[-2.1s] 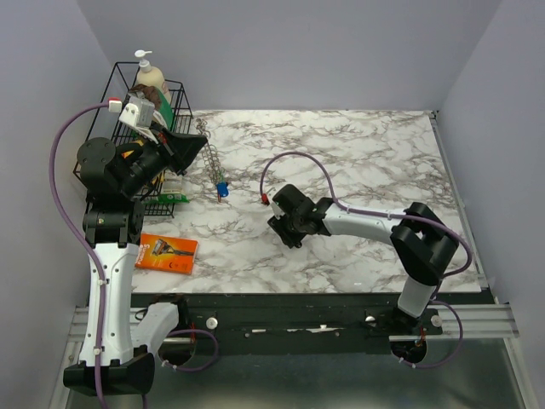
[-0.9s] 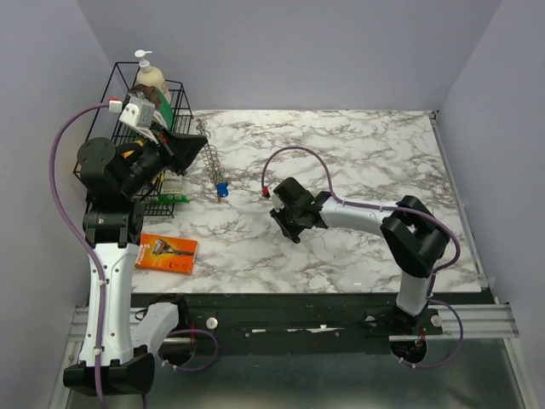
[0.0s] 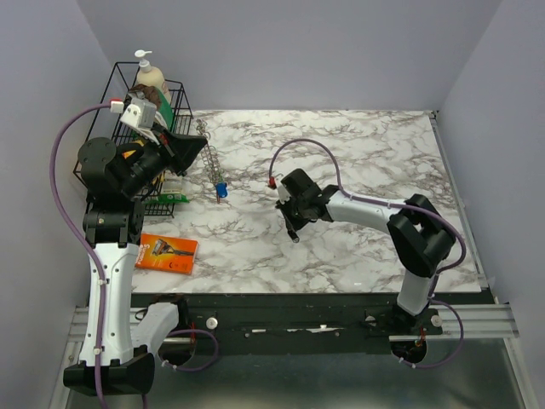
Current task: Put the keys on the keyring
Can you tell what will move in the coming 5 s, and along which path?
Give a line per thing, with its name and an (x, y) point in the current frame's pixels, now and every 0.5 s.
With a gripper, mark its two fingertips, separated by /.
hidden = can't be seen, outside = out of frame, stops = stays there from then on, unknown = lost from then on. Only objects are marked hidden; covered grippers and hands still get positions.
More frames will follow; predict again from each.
large metal keyring with small loops: (209, 158) (219, 164) (256, 193) (262, 205) (265, 202) (264, 199) (261, 198) (262, 197) (265, 200) (268, 204) (272, 211)
key with black tag: (293, 235) (285, 213) (285, 203) (287, 203) (279, 207) (275, 204) (272, 201) (272, 201) (277, 200) (281, 199) (285, 198)
robot's left gripper: (205, 137)/(205, 137) (217, 148)/(217, 148) (251, 182)/(251, 182) (262, 197)/(262, 197) (263, 197)/(263, 197) (260, 194)/(260, 194) (256, 195)/(256, 195) (257, 190)/(257, 190) (258, 191)/(258, 191) (259, 200)/(259, 200) (259, 206)/(259, 206)
robot's right gripper: (288, 226)/(288, 226) (283, 209)/(283, 209) (287, 194)/(287, 194) (285, 195)/(285, 195) (276, 199)/(276, 199) (273, 195)/(273, 195) (269, 192)/(269, 192) (268, 193)/(268, 193) (273, 191)/(273, 191) (280, 191)/(280, 191) (283, 189)/(283, 189)

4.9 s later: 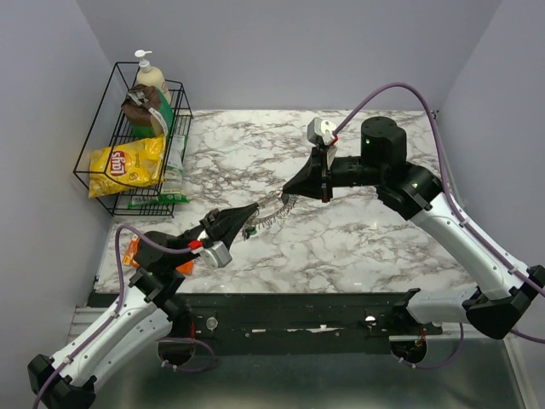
large metal keyring with small loops: (272, 210) (273, 213) (271, 207) (266, 212) (265, 216) (269, 225) (275, 229) stops
key with black tag: (285, 198) (286, 198) (298, 196) (298, 233) (292, 252) (285, 256) stops
robot's left gripper: (259, 206)/(259, 206) (260, 207)/(260, 207) (264, 198)/(264, 198) (260, 203)/(260, 203) (262, 206)/(262, 206) (266, 216)/(266, 216) (272, 221)/(272, 221) (274, 219)/(274, 219) (274, 217)/(274, 217) (276, 214)/(276, 214) (277, 214)/(277, 214)
robot's right gripper: (283, 188)/(283, 188) (284, 187)/(284, 187) (296, 184)/(296, 184) (299, 229)/(299, 229) (291, 232)/(299, 219) (289, 207)/(289, 191) (288, 218)/(284, 205) (282, 221)/(280, 212) (280, 222)/(278, 213) stops

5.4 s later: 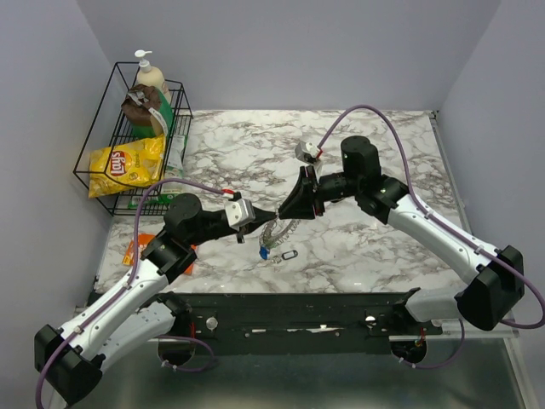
large metal keyring with small loops: (278, 231) (276, 231) (275, 230) (271, 228) (278, 230) (281, 231) (281, 232) (281, 233) (280, 236) (285, 244) (283, 241)
robot's left gripper: (277, 215)/(277, 215) (278, 214)/(278, 214) (278, 214)/(278, 214) (279, 212)/(279, 212) (280, 214)/(280, 214) (280, 215)/(280, 215) (277, 210)/(279, 215) (258, 190)/(266, 206) (263, 207)/(265, 224) (266, 217)/(266, 229) (275, 218)/(274, 226)
robot's right gripper: (279, 216)/(279, 211) (279, 216)/(278, 212) (279, 217)/(278, 213) (280, 217)/(280, 213) (280, 215)/(280, 215) (280, 216)/(279, 215) (279, 215)/(279, 215) (279, 214)/(279, 214) (283, 222)/(283, 222) (287, 230)/(287, 230) (285, 222)/(285, 222)

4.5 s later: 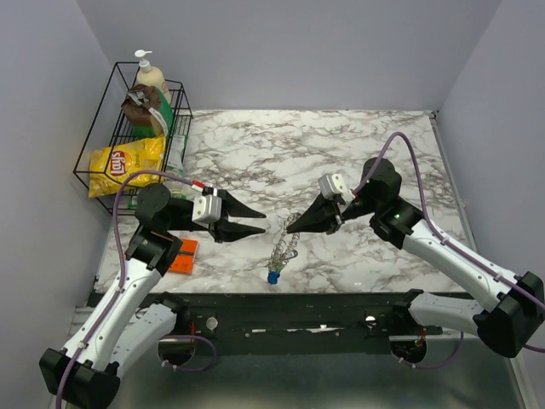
large metal keyring with small loops: (285, 245) (283, 241) (281, 238) (281, 232) (281, 228) (281, 226) (277, 225) (273, 224) (268, 228) (271, 229) (273, 227)
robot's left gripper: (266, 217)/(266, 229) (275, 218)/(275, 226) (278, 218)/(278, 226) (283, 218)/(283, 222) (284, 218)/(284, 218) (279, 214)/(279, 214) (273, 218)/(273, 218) (273, 214)/(273, 214) stops
robot's right gripper: (287, 230)/(287, 230) (285, 221)/(285, 221) (284, 217)/(284, 217) (284, 217)/(284, 217) (284, 216)/(284, 216) (292, 224)/(290, 194) (292, 222)/(290, 195) (280, 226)/(277, 207) (273, 219)/(273, 208) (274, 211)/(274, 211) (277, 212)/(277, 212)

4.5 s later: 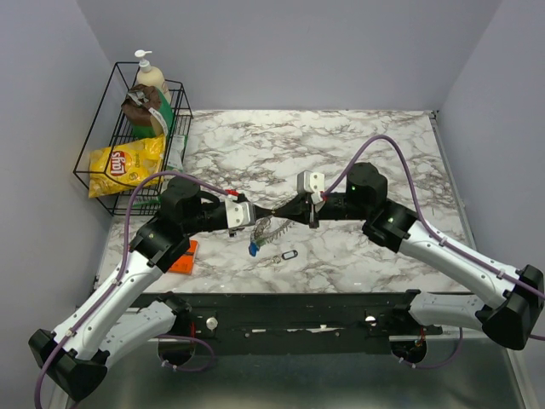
large metal keyring with small loops: (272, 229) (273, 227) (275, 225) (276, 222) (275, 216) (270, 208) (251, 202) (230, 200) (232, 197) stops
robot's left gripper: (274, 213)/(274, 213) (272, 211)/(272, 215) (275, 209)/(276, 215) (280, 212)/(280, 212) (278, 211)/(278, 211) (270, 201)/(270, 201) (243, 184)/(243, 184) (229, 188)/(229, 188) stops
robot's right gripper: (274, 211)/(274, 211) (277, 212)/(277, 212) (279, 211)/(279, 211) (280, 211)/(280, 211) (284, 225)/(288, 195) (287, 223)/(299, 193) (281, 240)/(297, 224) (276, 254)/(289, 254) (278, 258)/(287, 261) (279, 258)/(284, 261) (280, 254)/(281, 254)

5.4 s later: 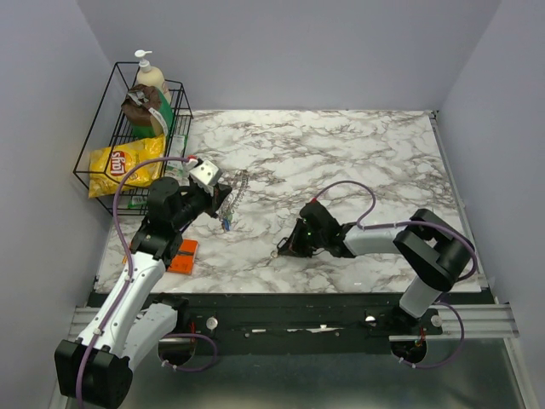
large metal keyring with small loops: (234, 197) (237, 200) (243, 207) (248, 210) (247, 212) (246, 213) (245, 213) (244, 214) (240, 215) (240, 214) (244, 210)
key with black tag: (279, 247) (284, 239) (282, 230) (272, 214) (260, 210) (253, 210) stops
robot's left gripper: (231, 187)/(231, 187) (234, 189)/(234, 189) (242, 197)/(242, 197) (248, 201)/(248, 201) stops
robot's right gripper: (280, 250)/(280, 250) (286, 237)/(286, 237) (286, 229)/(286, 229) (273, 199)/(273, 199) (259, 203)/(259, 203) stops

